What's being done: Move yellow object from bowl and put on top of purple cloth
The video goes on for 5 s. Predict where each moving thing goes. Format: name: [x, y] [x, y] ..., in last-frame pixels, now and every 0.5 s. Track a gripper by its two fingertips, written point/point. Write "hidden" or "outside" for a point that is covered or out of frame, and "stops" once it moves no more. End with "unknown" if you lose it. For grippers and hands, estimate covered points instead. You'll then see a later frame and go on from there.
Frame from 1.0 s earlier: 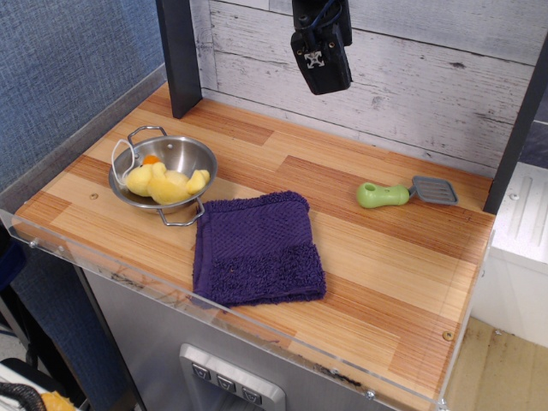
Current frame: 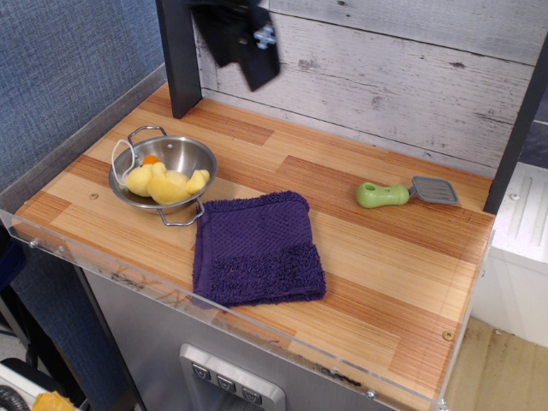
yellow plush duck: [165, 182] [165, 182] [165, 182] [165, 182] [165, 182] [168, 181] [173, 181] [174, 178] [173, 171] [168, 138] [187, 104]
black robot gripper: [223, 65]/[259, 87] [154, 101]/[212, 102] [105, 120]/[168, 84] [106, 138]/[163, 103] [109, 163]/[165, 134] [121, 183]/[178, 159] [140, 199]/[197, 180] [155, 195]/[184, 184] [158, 183]/[172, 180] [150, 147]/[163, 143] [166, 111]/[179, 109]

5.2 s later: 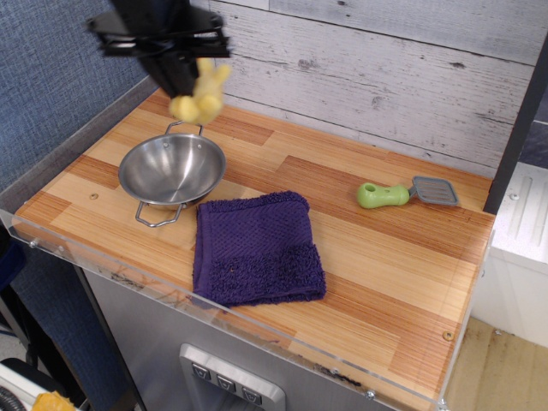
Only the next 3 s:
yellow plush duck: [197, 91] [234, 132] [233, 192] [239, 220] [252, 229] stops
purple cloth: [258, 250] [258, 250] [258, 250] [262, 250] [269, 249] stops
black robot gripper: [176, 97]/[188, 95] [208, 136]/[220, 139] [208, 198]/[218, 202] [216, 228]/[226, 234] [230, 236]/[241, 245] [208, 216]/[249, 238] [184, 157]/[237, 184]

